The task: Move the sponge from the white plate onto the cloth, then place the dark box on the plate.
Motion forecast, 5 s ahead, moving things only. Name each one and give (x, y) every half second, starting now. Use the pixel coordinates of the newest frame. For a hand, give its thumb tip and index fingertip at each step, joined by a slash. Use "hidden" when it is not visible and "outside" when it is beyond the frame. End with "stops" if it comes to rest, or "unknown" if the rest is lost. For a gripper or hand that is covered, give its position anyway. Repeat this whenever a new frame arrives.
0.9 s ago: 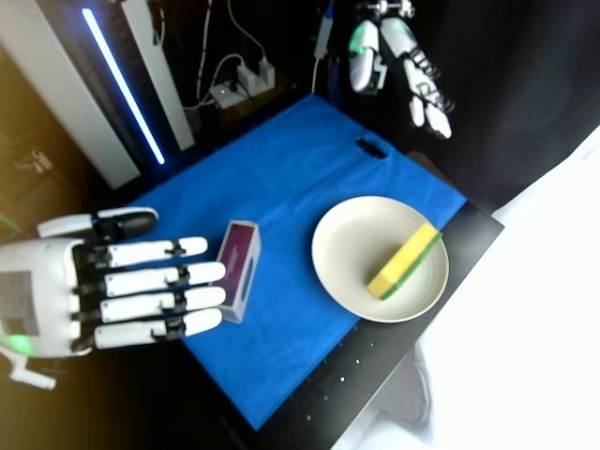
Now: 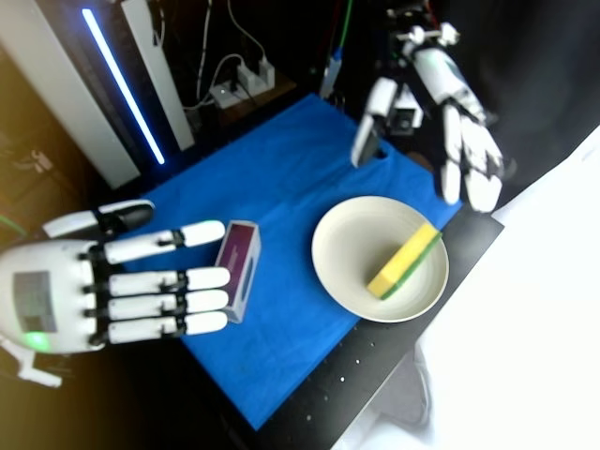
yellow and green sponge: (404, 261) (404, 261) (404, 261) (404, 261) (404, 261) (403, 244) (373, 190) (318, 139) (306, 150) (307, 160) (306, 159)
left robot hand: (152, 210)/(223, 229) (156, 208)/(229, 229) (160, 206)/(235, 229) (164, 203)/(241, 229) (164, 203)/(241, 229) (168, 201)/(244, 225) (168, 199)/(243, 224) (168, 202)/(243, 232) (185, 227)/(265, 240) (198, 257)/(278, 258) (209, 262)/(273, 266)
right robot hand: (357, 164)/(451, 202) (371, 188)/(446, 227) (384, 212)/(441, 253) (397, 236)/(436, 279) (394, 237)/(434, 282) (403, 218)/(425, 256) (380, 160)/(388, 194) (330, 113)/(329, 145) (301, 110)/(325, 153) (286, 103)/(334, 150) (292, 93)/(356, 128)

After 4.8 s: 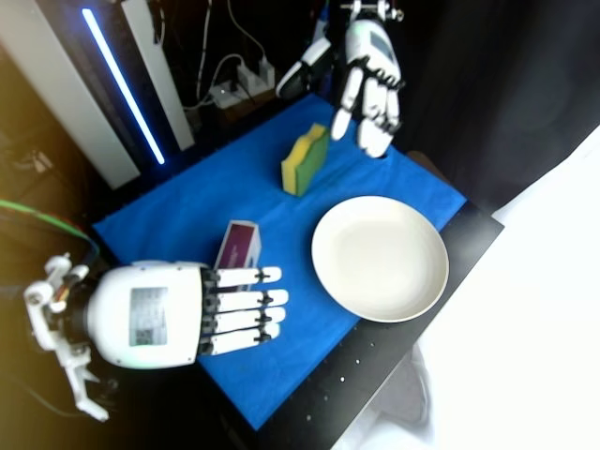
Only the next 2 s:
dark maroon box: (236, 271) (242, 242) (290, 217) (350, 193) (379, 221)
left robot hand: (202, 274)/(279, 274) (218, 246)/(262, 253) (269, 223)/(316, 232) (328, 202)/(387, 210) (362, 220)/(418, 219)
right robot hand: (280, 95)/(336, 138) (308, 91)/(386, 113) (317, 78)/(414, 99) (320, 63)/(436, 89) (317, 69)/(427, 98)

